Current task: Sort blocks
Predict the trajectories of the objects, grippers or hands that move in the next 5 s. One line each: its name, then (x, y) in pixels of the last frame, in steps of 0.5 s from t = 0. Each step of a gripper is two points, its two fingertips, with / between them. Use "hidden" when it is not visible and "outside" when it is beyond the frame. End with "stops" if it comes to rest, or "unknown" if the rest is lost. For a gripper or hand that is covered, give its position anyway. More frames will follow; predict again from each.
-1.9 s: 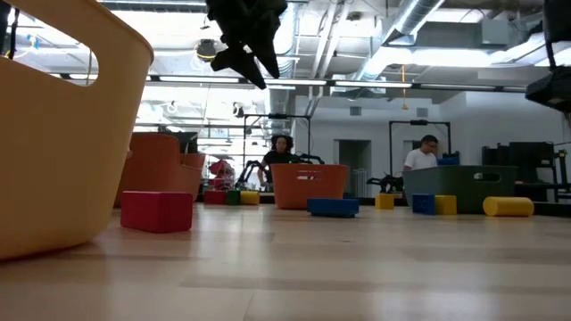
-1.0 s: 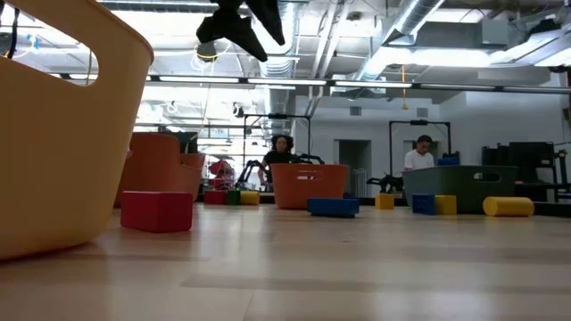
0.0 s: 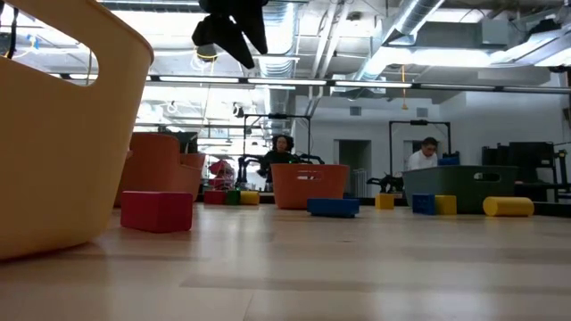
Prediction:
blue block: hidden hidden (474, 117) (458, 137) (449, 157) hidden hidden hidden hidden hidden hidden
yellow cylinder: (509, 206) (509, 206) (509, 206) (509, 206) (509, 206) (509, 206) (509, 206) (509, 206) (509, 206) (521, 207) (541, 208)
robot's left gripper: (253, 66)/(265, 53) (261, 48)/(272, 33) (271, 44)/(284, 30) (278, 24)/(288, 10) (276, 23)/(287, 8) (273, 25)/(283, 12) (271, 20)/(281, 5) stops
robot's right gripper: outside outside (499, 129)/(504, 131) (458, 141)/(466, 141) (441, 162)/(454, 163) (427, 109)/(432, 117) (510, 115)/(495, 125) (553, 160)/(511, 162) (525, 183)/(492, 181) (540, 196)/(506, 190) (554, 206)/(514, 200)

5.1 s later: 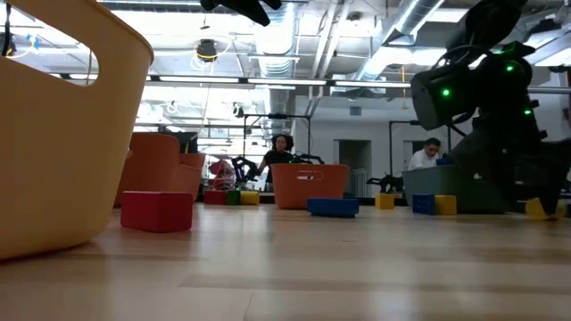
yellow cylinder: (545, 209) (569, 210) hidden hidden hidden (510, 170) (389, 66) (326, 1) (305, 1) (300, 3) hidden
robot's left gripper: (269, 22)/(279, 6) (269, 21)/(279, 6) (269, 21)/(278, 7) (267, 18)/(275, 2) (262, 22)/(270, 7) (259, 22)/(266, 8) outside (305, 15)/outside (316, 25)/outside (304, 16)/(311, 3) (81, 0)/outside
robot's right gripper: (558, 213)/(518, 207) (539, 193)/(509, 189) outside outside outside (556, 194)/(542, 192) (356, 2)/(356, 18) outside outside outside/(317, 9) (367, 20)/(372, 49)

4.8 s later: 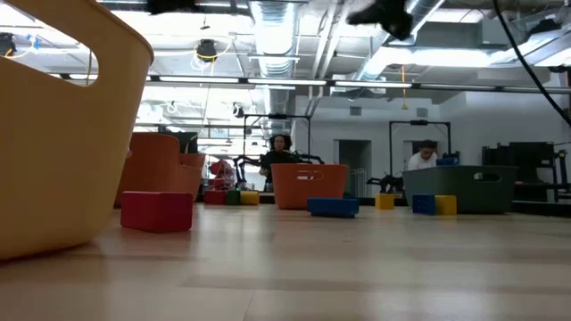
robot's left gripper: (202, 10)/outside outside outside (84, 64)/(95, 21) (200, 72)/(215, 47) (190, 65)/(204, 38) (186, 69)/(197, 44) (192, 66)/(201, 42) (185, 47)/(195, 20) (179, 49)/(189, 22) (177, 50)/(186, 23)
robot's right gripper: outside/(351, 24) (359, 32)/(365, 60) (352, 25)/(358, 54) (376, 33)/(378, 61) (362, 133)/(365, 149) (339, 174)/(345, 181) (566, 112)/(516, 137) outside outside outside (529, 201)/(511, 200)

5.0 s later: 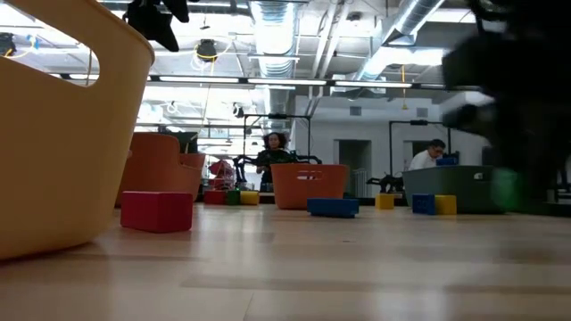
green block: (509, 188) (351, 50) (307, 13) (305, 7) (305, 4) (304, 5) (281, 20) (200, 55) (170, 114) (151, 130) hidden
robot's left gripper: (177, 50)/(186, 23) (223, 22)/outside (274, 22)/(279, 17) (292, 8)/(303, 0) (304, 15)/(313, 8) (306, 11)/(312, 5) (290, 23)/(296, 18) (206, 56)/(211, 53) (164, 123)/(173, 122) (140, 150)/(152, 148) (149, 143)/(164, 139)
robot's right gripper: (529, 201)/(511, 200) (342, 47)/(344, 58) (299, 7)/(301, 21) outside/(299, 14) outside/(298, 8) outside/(300, 20) (300, 3)/(304, 42) (331, 25)/(338, 60) (327, 9)/(334, 49) outside/(335, 33) outside/(334, 37)

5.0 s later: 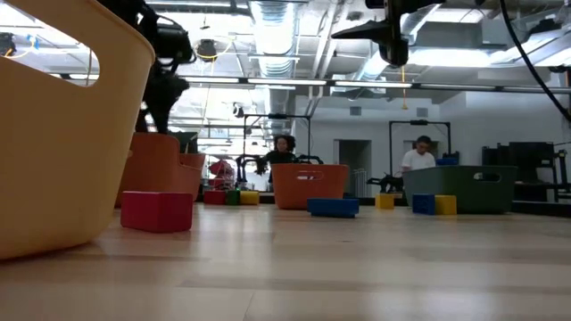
robot's left gripper: (149, 143)/(164, 139) (208, 114)/(217, 105) (242, 95)/(251, 84) (241, 97)/(251, 88) (223, 124)/(229, 116) (244, 146)/(251, 144) (249, 172)/(256, 172) (253, 170)/(257, 174) (246, 174)/(249, 179) (263, 150)/(268, 151) (289, 91)/(296, 87)
robot's right gripper: outside/(334, 37) (353, 71)/(370, 101) (383, 129)/(390, 144) (363, 137)/(369, 150) (349, 107)/(356, 123) (349, 105)/(356, 122) (357, 97)/(364, 116) (360, 87)/(367, 106) (360, 86)/(367, 106) (365, 83)/(372, 102) (397, 147)/(402, 154)

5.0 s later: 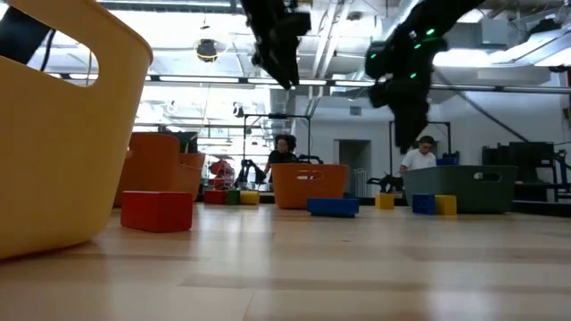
yellow cube: (385, 202) (385, 202) (386, 200) (387, 199) (371, 166) (329, 87) (292, 18) (286, 17) (284, 17) (280, 21) (244, 17)
robot's left gripper: (289, 91)/(296, 87) (262, 92)/(270, 87) (226, 91)/(236, 84) (224, 90)/(234, 83) (225, 90)/(231, 84) (253, 70)/(255, 68) (280, 36)/(285, 37) (290, 14)/(296, 17) (293, 10)/(297, 11) (288, 19)/(293, 17) (255, 19)/(259, 12)
robot's right gripper: (397, 147)/(402, 154) (382, 179)/(379, 182) (380, 194)/(376, 193) (389, 207)/(384, 205) (381, 176)/(380, 178) (325, 59)/(325, 71) (285, 3)/(286, 20) (279, 1)/(281, 19) (278, 4)/(280, 23) (296, 4)/(299, 36) (339, 34)/(346, 59)

